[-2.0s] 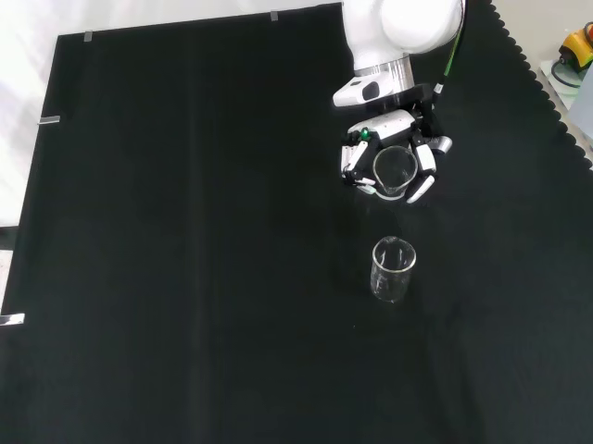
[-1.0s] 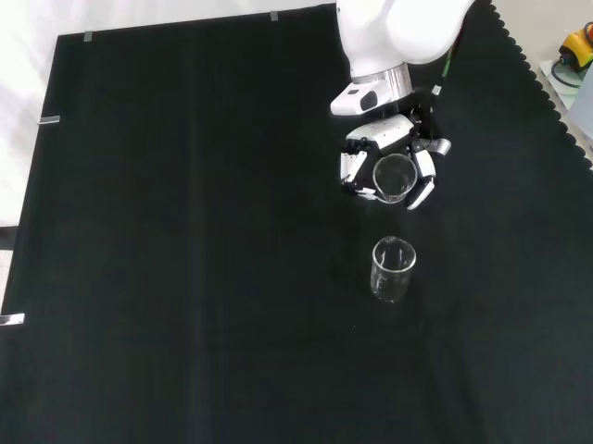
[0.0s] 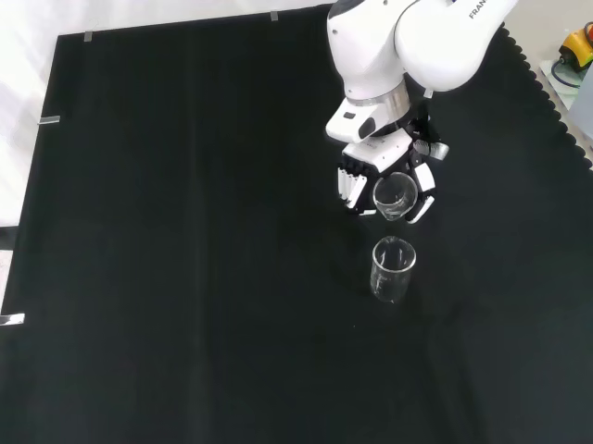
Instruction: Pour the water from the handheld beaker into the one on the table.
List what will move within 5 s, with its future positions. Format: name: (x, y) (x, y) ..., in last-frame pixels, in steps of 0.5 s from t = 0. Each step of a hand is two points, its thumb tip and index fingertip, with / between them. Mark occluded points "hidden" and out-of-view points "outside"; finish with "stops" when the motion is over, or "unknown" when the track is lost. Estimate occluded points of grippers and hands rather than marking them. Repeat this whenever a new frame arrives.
clear glass beaker: (394, 193) (394, 202) (396, 204) (397, 207) (399, 210) (400, 213) stops
five-fingered robot hand: (409, 222)/(376, 211) (410, 229)/(377, 220) (412, 231)/(379, 224) (415, 233)/(381, 228) (416, 235)/(383, 232) (417, 237)/(383, 236) stops

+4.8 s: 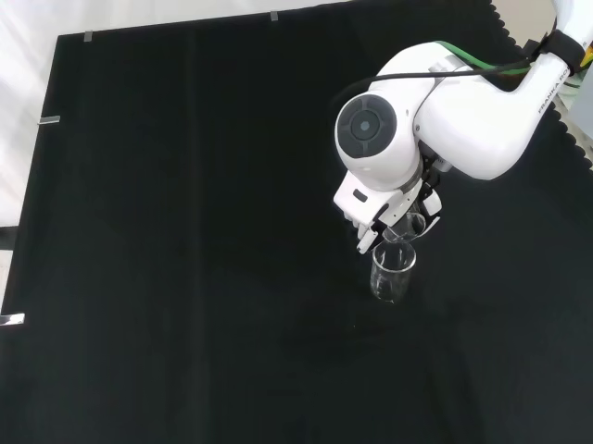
five-fingered robot hand: (417, 237)/(384, 239) (417, 237)/(384, 239) (418, 237)/(385, 240) (419, 237)/(385, 240) (419, 238)/(386, 241) (422, 241)/(388, 246) (422, 242)/(387, 246) (418, 238)/(384, 240) (416, 235)/(382, 237) (415, 233)/(381, 234) (412, 228)/(379, 227)

